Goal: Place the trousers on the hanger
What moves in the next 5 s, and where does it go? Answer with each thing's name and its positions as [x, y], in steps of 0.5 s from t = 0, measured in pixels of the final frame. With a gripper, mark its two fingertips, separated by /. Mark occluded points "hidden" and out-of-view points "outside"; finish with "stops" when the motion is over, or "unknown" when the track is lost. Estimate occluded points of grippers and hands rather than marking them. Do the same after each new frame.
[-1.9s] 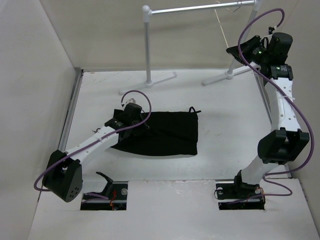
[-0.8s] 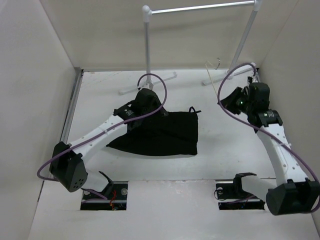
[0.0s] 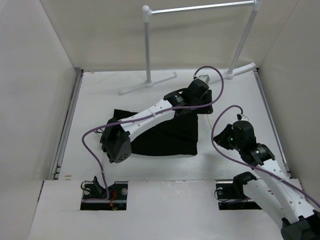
black trousers: [153, 133] [153, 133] [153, 133] [153, 133] [153, 133] [153, 133] [153, 133] [153, 133] [156, 135] [162, 138] [164, 138]
wooden hanger with metal hook: [209, 119] [207, 120] [207, 119] [208, 121] [205, 128] [203, 134] [203, 138] [199, 140] [192, 138] [178, 136] [169, 139]
robot's left gripper: [205, 110]/[212, 110] [208, 107]/[215, 108] [206, 107]/[211, 109] [210, 110]/[212, 110] [206, 117]/[207, 117] [201, 120]/[202, 120] [196, 122]/[198, 122] [191, 124]/[192, 124] [185, 124]/[186, 124] [169, 121]/[170, 120] [161, 124]/[162, 124]
robot's right gripper: [214, 138]/[214, 138] [212, 140]/[213, 140] [213, 143]/[213, 143] [212, 144]/[212, 144] [213, 142]/[217, 144] [201, 131]/[204, 133] [194, 131]/[200, 134] [189, 136]/[192, 137] [189, 136]/[189, 136] [197, 136]/[197, 136] [200, 136]/[200, 136]

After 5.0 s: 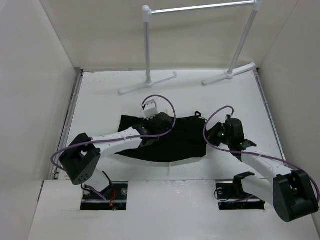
black trousers: [164, 138] [164, 137] [164, 136] [164, 130] [168, 118] [178, 112] [182, 113] [181, 114] [183, 114] [185, 106] [189, 94]
wooden hanger with metal hook: [169, 139] [167, 140] [167, 137] [168, 130] [173, 117] [180, 111] [183, 113] [184, 113] [185, 113] [185, 106] [188, 90]
robot's left gripper: [161, 125]/[162, 124] [158, 127]/[159, 127] [158, 125]/[160, 125] [162, 116]/[164, 116] [168, 99]/[169, 99] [175, 93]/[177, 93] [179, 95]/[181, 95] [180, 95]/[182, 95] [181, 95]/[183, 95] [183, 86]/[193, 85] [173, 80]/[181, 79]
robot's right gripper: [200, 135]/[200, 135] [200, 132]/[200, 132] [198, 130]/[203, 134] [203, 118]/[204, 119] [187, 105]/[190, 108] [184, 91]/[186, 96] [180, 89]/[181, 92] [178, 91]/[179, 94] [180, 92]/[180, 93] [185, 91]/[185, 92] [189, 73]/[189, 73]

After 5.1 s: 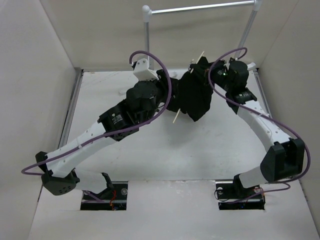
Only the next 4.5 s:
black trousers: [190, 91] [193, 62] [190, 48] [193, 48] [196, 50] [195, 51] [196, 52] [198, 49] [198, 52] [197, 50]
wooden hanger with metal hook: [189, 86] [190, 51] [189, 33] [192, 30] [197, 31] [200, 34] [203, 36] [201, 35] [199, 35] [197, 33]
robot's left gripper: [168, 81]/[177, 79] [150, 90]/[157, 88] [141, 93]/[148, 90] [141, 96]/[147, 93] [142, 96]/[148, 93] [138, 95]/[146, 91] [133, 94]/[144, 88] [130, 96]/[147, 86] [133, 101]/[151, 92] [133, 117]/[151, 110]
robot's right gripper: [191, 65]/[191, 65] [196, 31]/[196, 31] [198, 11]/[197, 12] [200, 12]/[200, 13] [205, 13]/[205, 13] [210, 7]/[202, 21] [213, 13]/[208, 25] [219, 31]/[218, 34] [221, 60]/[221, 60] [216, 129]/[216, 129]

